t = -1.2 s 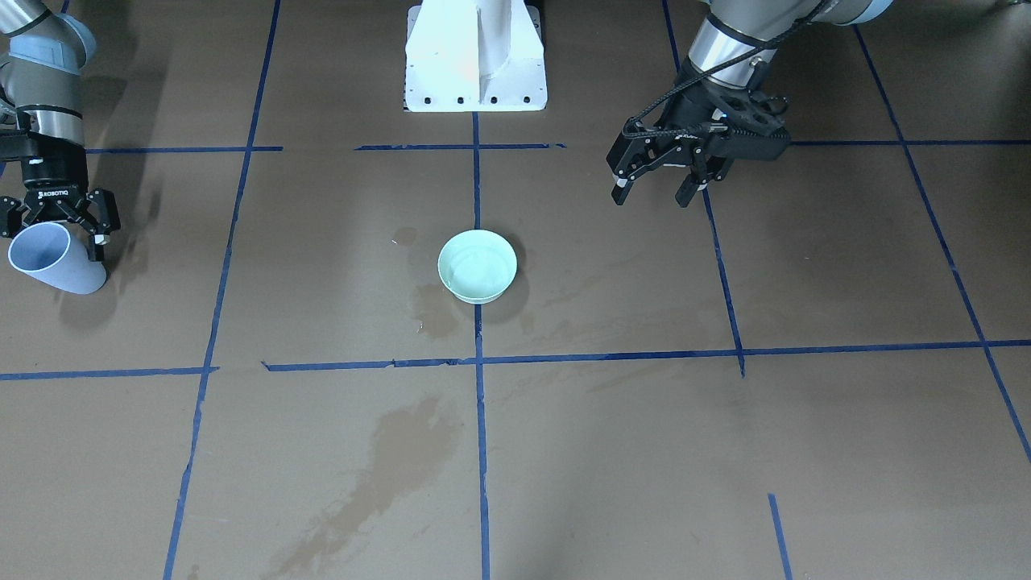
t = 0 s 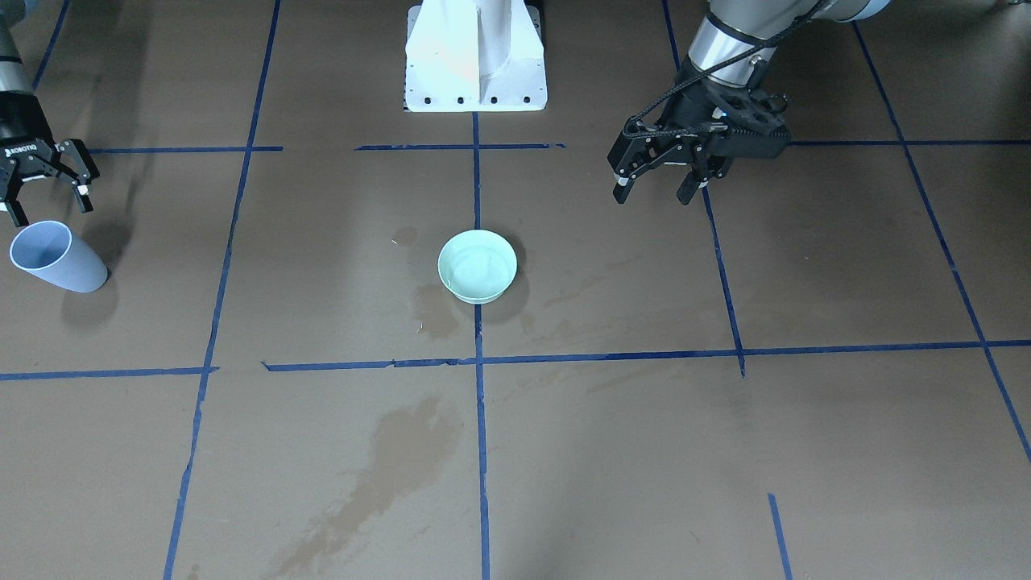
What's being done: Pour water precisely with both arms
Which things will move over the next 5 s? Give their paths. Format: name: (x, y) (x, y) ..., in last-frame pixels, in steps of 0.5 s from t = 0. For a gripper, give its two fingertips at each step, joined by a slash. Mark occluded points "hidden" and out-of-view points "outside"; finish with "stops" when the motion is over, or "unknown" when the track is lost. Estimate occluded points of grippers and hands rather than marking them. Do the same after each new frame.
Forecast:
pale green bowl: (477, 266) (477, 266) (477, 266) (477, 266) (477, 266) (477, 266) (477, 264) (477, 261) (507, 257) (537, 253) (620, 250)
robot's left gripper: (677, 202)/(619, 200) (674, 209)/(617, 210) (650, 204)/(595, 206) (616, 207)/(562, 209) (569, 230)/(515, 236) (542, 244)/(495, 251) (532, 247)/(493, 254) (512, 250)/(506, 251) (515, 251)/(513, 251) (578, 246)/(576, 246) (662, 249)/(660, 249)
robot's right gripper: (87, 211)/(27, 223) (65, 182)/(7, 197) (14, 176)/outside outside outside outside outside outside stops

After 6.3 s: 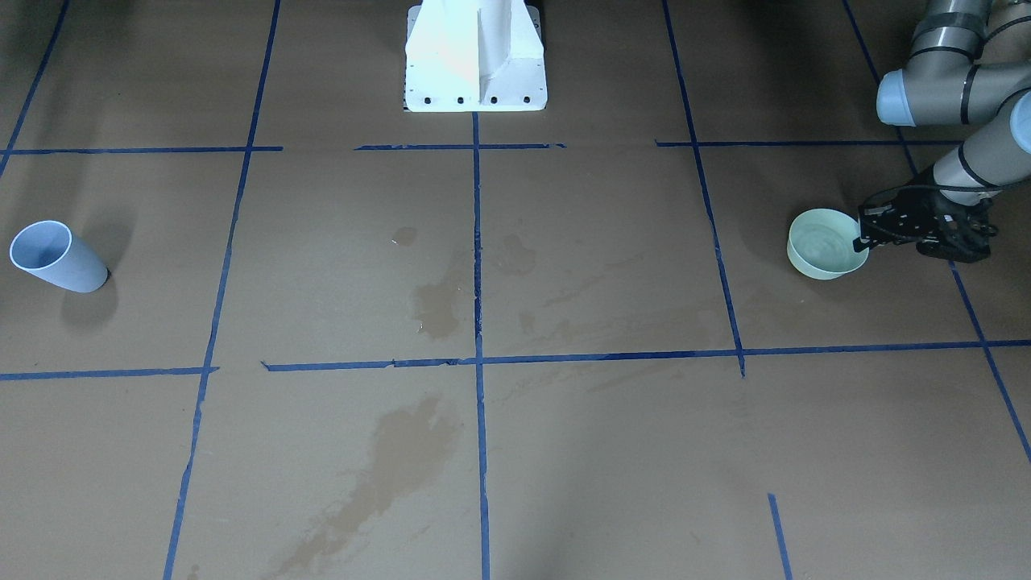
robot's left gripper: (857, 248)/(855, 248) (870, 246)/(868, 245) (890, 247)/(874, 244) (956, 235)/(907, 227) (994, 200)/(941, 191) outside/(1019, 163) outside outside outside stops

